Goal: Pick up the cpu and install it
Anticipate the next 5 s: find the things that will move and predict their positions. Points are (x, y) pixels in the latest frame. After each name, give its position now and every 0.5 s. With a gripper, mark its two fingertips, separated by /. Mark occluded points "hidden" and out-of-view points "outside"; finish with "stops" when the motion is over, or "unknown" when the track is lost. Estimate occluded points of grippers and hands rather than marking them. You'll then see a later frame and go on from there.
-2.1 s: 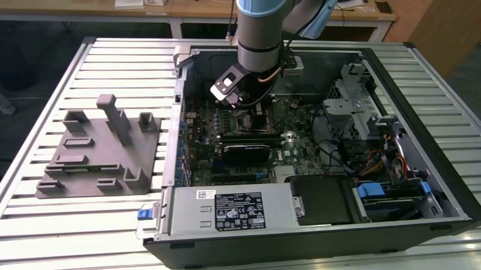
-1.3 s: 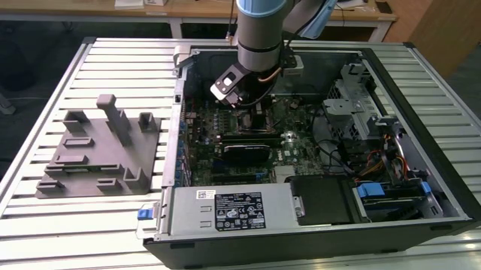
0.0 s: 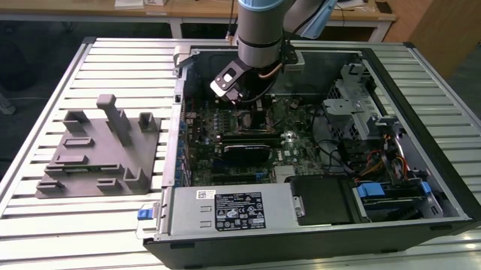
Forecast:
gripper: (255, 132)/(253, 116) (255, 132)/(253, 116) (254, 130)/(253, 120) (254, 126)/(253, 123) (254, 125)/(254, 125) (254, 125)/(254, 125) (254, 125)/(254, 125) (254, 125)/(254, 125) (254, 123)/(254, 123) (255, 119)/(254, 119) (255, 115)/(255, 115)

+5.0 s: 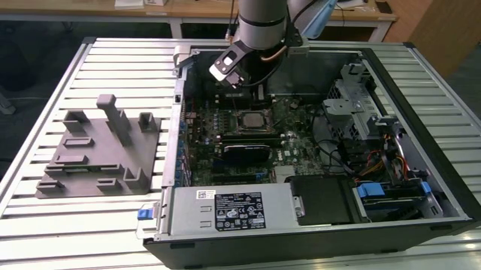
gripper: (255, 115)/(255, 115) (256, 111)/(256, 111) (256, 108)/(256, 108) (257, 107)/(257, 107) (257, 107)/(257, 107) (257, 107)/(257, 106) (259, 107)/(259, 106) (262, 106)/(262, 106) (265, 106)/(265, 106) (269, 106)/(269, 106) (273, 106)/(273, 106)

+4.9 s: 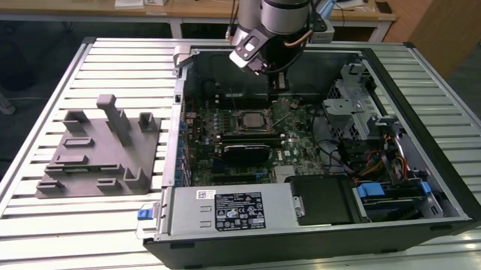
gripper: (272, 106)/(272, 106) (278, 106)/(278, 106) (283, 106)/(283, 105) (289, 105)/(289, 105) (294, 106)/(294, 106) (295, 108)/(295, 108) (295, 111)/(295, 110) (294, 112)/(294, 112) (294, 113)/(294, 113) stops

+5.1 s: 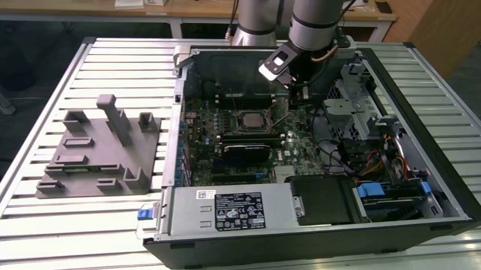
metal CPU socket cover: (280, 112) (278, 111) (275, 110) (270, 109) (265, 110) (257, 117) (253, 119) stops
gripper: (290, 113)/(290, 113) (286, 114)/(286, 113) (282, 114)/(282, 114) (277, 114)/(277, 114) (272, 114)/(272, 114) (267, 115)/(266, 114) (261, 115)/(261, 115) (257, 115)/(257, 115) (252, 115)/(252, 115) stops

